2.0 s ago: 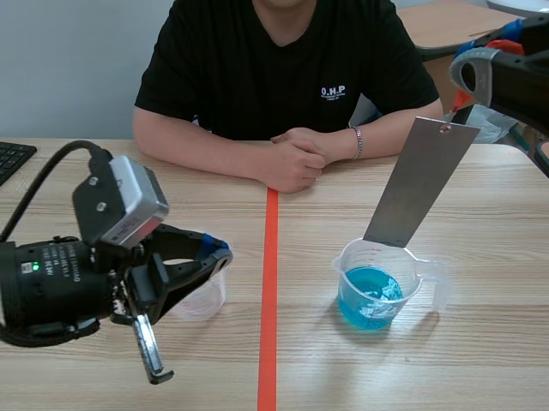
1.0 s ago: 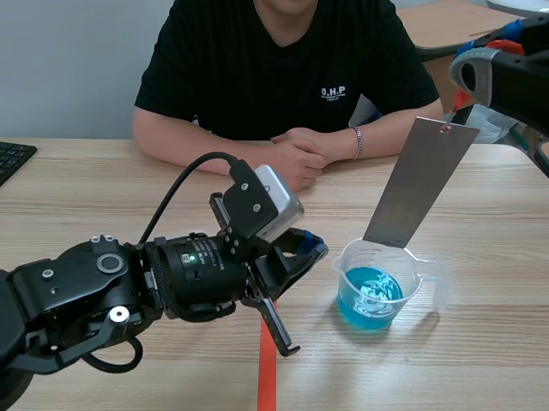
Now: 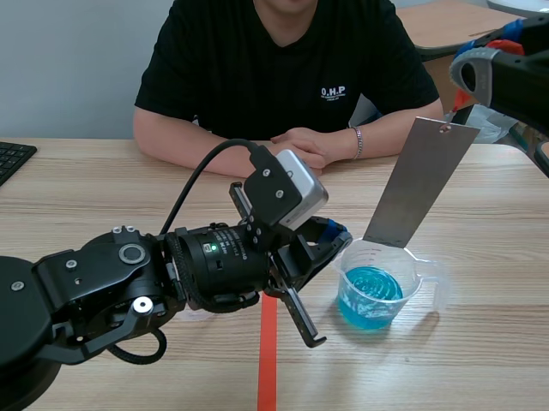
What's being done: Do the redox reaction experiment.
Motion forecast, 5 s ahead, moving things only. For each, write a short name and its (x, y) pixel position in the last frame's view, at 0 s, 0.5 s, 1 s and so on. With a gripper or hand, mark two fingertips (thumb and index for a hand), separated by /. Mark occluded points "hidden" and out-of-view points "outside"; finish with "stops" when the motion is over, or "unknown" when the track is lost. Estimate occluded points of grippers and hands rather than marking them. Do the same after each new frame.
metal plate with red tab: (420, 177) (420, 177) (420, 177) (420, 176) (411, 172) (362, 153) (289, 144) (208, 156) (169, 187) (171, 209) (175, 225)
robot's left gripper: (342, 235)/(342, 235) (343, 235)/(343, 235) (341, 235)/(341, 235) (235, 254)/(235, 254) (55, 309)/(55, 309) outside outside outside outside outside outside
robot's right gripper: (465, 63)/(467, 60) (465, 63)/(467, 60) (465, 63)/(467, 60) (465, 62)/(467, 59) (465, 61)/(467, 58) (413, 30)/(415, 27) (302, 18)/(303, 15) (183, 29)/(185, 26) (110, 86)/(111, 83) (126, 120)/(127, 118) (156, 156)/(158, 154)

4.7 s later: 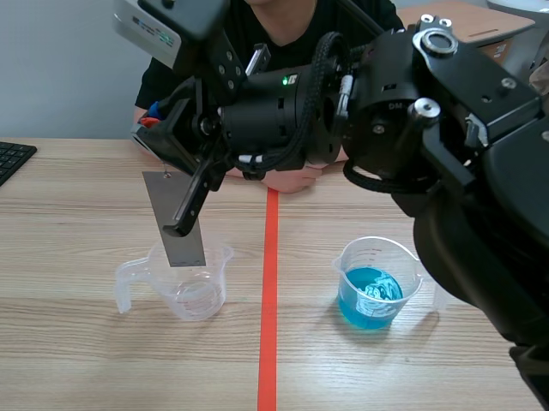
metal plate with red tab: (177, 214) (173, 233) (170, 251) (168, 272) (167, 295) stops
hand on the left: (323, 153)/(319, 167) outside outside outside outside (321, 153)/(319, 167) (317, 152)/(313, 165) (279, 145)/(271, 156) (232, 141)/(223, 149) (232, 145)/(223, 153) (233, 147)/(224, 154)
robot's left gripper: outside outside outside outside outside outside outside outside outside/(21, 343) (47, 215)/(111, 304) (81, 197)/(146, 288)
robot's right gripper: (137, 131)/(138, 129) (151, 187)/(152, 184) (137, 216)/(158, 173) (29, 242)/(98, 151) (111, 181)/(189, 91) (281, 156)/(356, 80) (367, 184)/(460, 101) (382, 181)/(479, 95) (381, 183)/(478, 97) (381, 183)/(478, 97) (383, 190)/(478, 105)

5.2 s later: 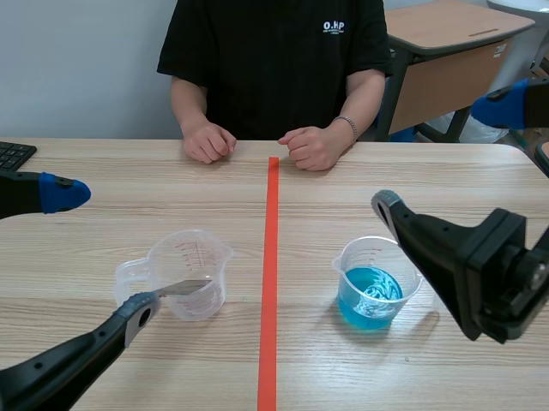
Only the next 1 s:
robot's left gripper: (81, 197)/(146, 288) (80, 198)/(145, 288) (57, 181)/(133, 261)
robot's right gripper: (385, 197)/(478, 111) (389, 207)/(480, 119) (390, 208)/(481, 118)

